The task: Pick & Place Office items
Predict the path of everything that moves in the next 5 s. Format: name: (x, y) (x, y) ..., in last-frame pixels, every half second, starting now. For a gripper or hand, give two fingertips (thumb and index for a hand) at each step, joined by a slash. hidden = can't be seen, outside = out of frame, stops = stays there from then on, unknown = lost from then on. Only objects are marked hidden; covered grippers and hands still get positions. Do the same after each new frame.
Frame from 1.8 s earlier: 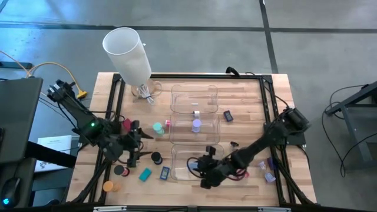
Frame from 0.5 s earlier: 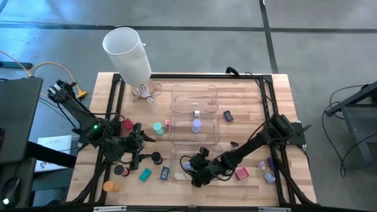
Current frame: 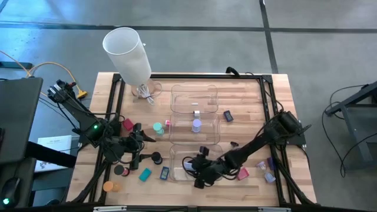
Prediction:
robot's left gripper: (157, 142)/(156, 155) (157, 142)/(156, 155) (157, 139)/(158, 152) (159, 135)/(160, 147) (164, 132)/(166, 144) stops
robot's right gripper: (187, 170)/(188, 163) (196, 177)/(196, 170) (223, 193)/(225, 189) (249, 172)/(253, 169) (251, 171)/(259, 165) (255, 171)/(265, 163) (258, 169)/(267, 161) (256, 169)/(264, 161) (256, 168)/(261, 163) (255, 168)/(260, 164) (252, 167)/(258, 163)

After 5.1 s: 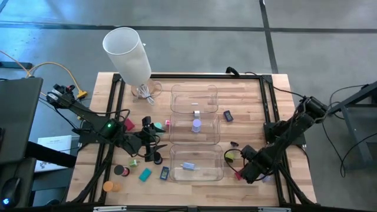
purple sand timer: (262, 171) (235, 157) (211, 150) (200, 147) (199, 150) (200, 154) (197, 153) (196, 154) (190, 148) (188, 150) (191, 151)
robot's left gripper: (166, 132)/(168, 144) (166, 134)/(167, 146) (176, 139)/(176, 152) (191, 143)/(192, 157) (190, 139)/(191, 154) (189, 142)/(186, 157) (192, 142)/(186, 156) (193, 140)/(185, 154) (192, 140)/(184, 153) (190, 145)/(184, 154) (192, 146)/(186, 155)
robot's right gripper: (251, 166)/(256, 161) (230, 155)/(235, 149) (201, 150)/(204, 142) (194, 151)/(196, 141) (196, 155)/(199, 144) (199, 167)/(200, 155) (196, 161)/(197, 150) (195, 165)/(196, 154) (190, 158)/(190, 147) (189, 157)/(189, 146) (193, 160)/(197, 142)

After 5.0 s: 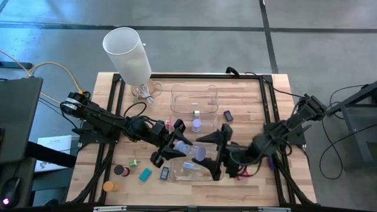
purple sand timer: (191, 151) (192, 138) (191, 127) (187, 126) (184, 126) (182, 128) hidden hidden hidden hidden (181, 128)
robot's left gripper: (192, 146)/(186, 155) (193, 132)/(191, 142) (185, 120)/(187, 129) (183, 123)/(185, 130) (176, 122)/(179, 128) (175, 124)/(178, 130) (175, 123)/(178, 129) (177, 123)/(179, 130) (178, 124)/(181, 132) (181, 121)/(183, 129) (174, 123)/(177, 132)
robot's right gripper: (193, 160)/(197, 142) (210, 161)/(218, 143) (216, 167)/(223, 149) (214, 175)/(218, 155) (213, 176)/(217, 157) (210, 173)/(215, 155) (210, 171)/(215, 154) (209, 170)/(214, 153) (209, 170)/(215, 153) (210, 173)/(214, 155) (217, 191)/(216, 173)

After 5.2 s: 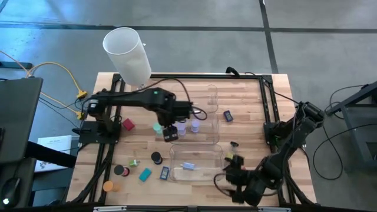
robot's left gripper: (168, 123)/(171, 133) (166, 120)/(166, 131) (166, 122)/(167, 133) (163, 135)/(164, 146) (157, 149)/(157, 161) (156, 150)/(156, 163) (155, 154)/(156, 167) stops
robot's right gripper: (221, 186)/(222, 169) (232, 163)/(239, 150) (231, 164)/(237, 150) (214, 178)/(216, 161) (194, 174)/(193, 158) (189, 176)/(189, 161) (190, 176)/(190, 163) (191, 171)/(192, 159) (191, 170)/(191, 158) (192, 169)/(192, 159) (192, 168)/(192, 164)

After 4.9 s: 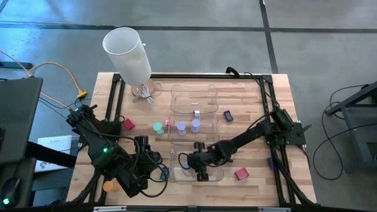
light blue stamp: (188, 166) (188, 166) (191, 167) (199, 146) (199, 110) (200, 99) (201, 101) (205, 102) stops
person's hand: outside outside outside outside outside outside (348, 21)/(342, 24) (344, 58)/(339, 62) (329, 91)/(325, 95) (345, 127)/(340, 131) (365, 166)/(359, 168)
robot's left gripper: (156, 154)/(156, 167) (156, 154)/(156, 167) (156, 154)/(156, 167) (155, 153)/(155, 166) (155, 150)/(155, 163) (161, 138)/(161, 150) (164, 129)/(165, 141) (163, 132)/(164, 144) (161, 138)/(162, 150) (162, 138)/(164, 150) (160, 140)/(161, 151)
robot's right gripper: (192, 168)/(192, 163) (192, 168)/(192, 164) (193, 167)/(193, 163) (200, 147)/(200, 143) (200, 111)/(201, 107) (203, 98)/(204, 95) (203, 103)/(204, 100) (203, 105)/(205, 99) (206, 102)/(208, 94) (231, 114)/(236, 108) (234, 119)/(240, 115)

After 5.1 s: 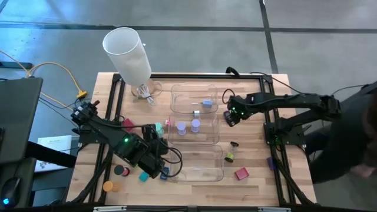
robot's left gripper: (160, 140)/(161, 151) (160, 140)/(161, 151) (161, 140)/(161, 151) (162, 142)/(163, 153) (163, 140)/(164, 152) (165, 141)/(166, 153) (165, 142)/(166, 153) stops
robot's right gripper: (232, 118)/(238, 115) (229, 112)/(234, 109) (226, 113)/(235, 108) (225, 115)/(234, 109) (225, 116)/(234, 111) (223, 118)/(232, 113) (222, 119)/(231, 113) (225, 118)/(228, 115) (225, 119)/(228, 116) (229, 114)/(232, 110) (224, 112)/(227, 107)

